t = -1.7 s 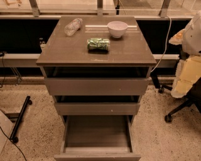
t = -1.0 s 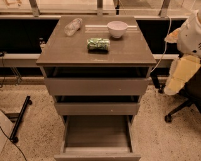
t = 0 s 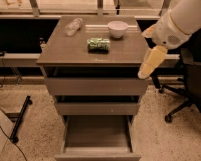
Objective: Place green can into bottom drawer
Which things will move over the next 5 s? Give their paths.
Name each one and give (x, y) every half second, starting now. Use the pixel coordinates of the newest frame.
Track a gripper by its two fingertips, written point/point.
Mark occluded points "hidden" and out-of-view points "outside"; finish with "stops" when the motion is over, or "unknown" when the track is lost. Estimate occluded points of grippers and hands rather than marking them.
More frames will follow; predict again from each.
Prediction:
green can: (98, 44) (98, 44) (98, 44) (98, 44) (98, 44) (98, 44) (97, 44) (95, 44) (96, 42) (97, 38) (98, 43)
robot gripper: (141, 76)/(143, 34) (132, 70)/(137, 31) (123, 63)/(132, 27) (113, 56)/(125, 24) (104, 52)/(115, 25) (97, 51)/(108, 27) (94, 52)/(103, 33) (93, 52)/(99, 39) (95, 49)/(100, 38) (98, 45)/(102, 33) (99, 51)/(104, 36)

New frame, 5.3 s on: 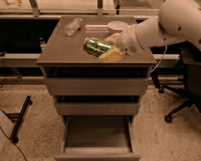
green can: (99, 48) (95, 80) (91, 107) (89, 109) (87, 115) (88, 124) (88, 127) (85, 129) (82, 132) (87, 133) (91, 135)
robot gripper: (100, 58)/(105, 40) (96, 90)/(100, 73) (91, 116)/(96, 101) (89, 118)/(94, 103) (87, 124)/(92, 109) (88, 132)/(93, 119) (88, 135)/(93, 123) (85, 137)/(90, 126) (82, 138)/(88, 129) (87, 139)/(92, 131) (91, 141)/(96, 134)

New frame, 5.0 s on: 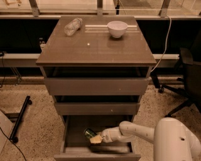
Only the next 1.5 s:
green can: (91, 135) (95, 137) (96, 138) (97, 141)
robot gripper: (91, 141)/(96, 134) (94, 142)/(99, 136) (95, 142)/(100, 136) (93, 143)/(100, 136)

